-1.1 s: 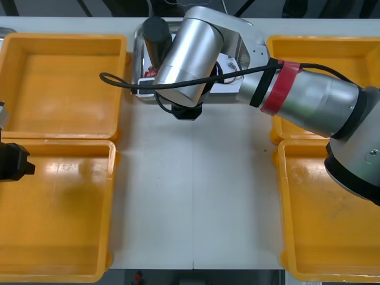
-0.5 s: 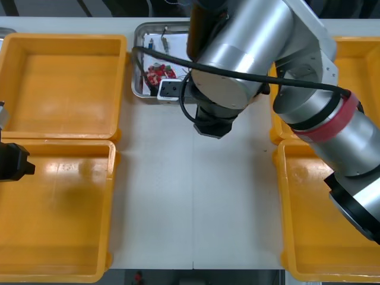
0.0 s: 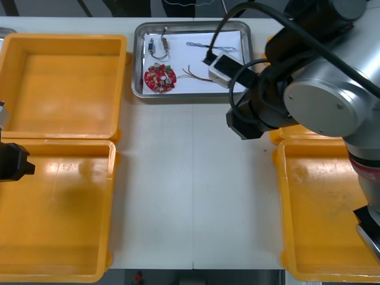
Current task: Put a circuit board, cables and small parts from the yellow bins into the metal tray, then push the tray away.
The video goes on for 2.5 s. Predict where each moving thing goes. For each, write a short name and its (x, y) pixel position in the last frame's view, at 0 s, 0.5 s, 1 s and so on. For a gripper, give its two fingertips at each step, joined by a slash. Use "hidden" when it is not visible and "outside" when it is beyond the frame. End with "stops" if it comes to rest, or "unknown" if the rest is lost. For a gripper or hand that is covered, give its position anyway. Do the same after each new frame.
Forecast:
robot's right gripper: (234, 123)/(248, 105) (290, 134)/(311, 127) (360, 147)/outside (372, 172)/outside stops

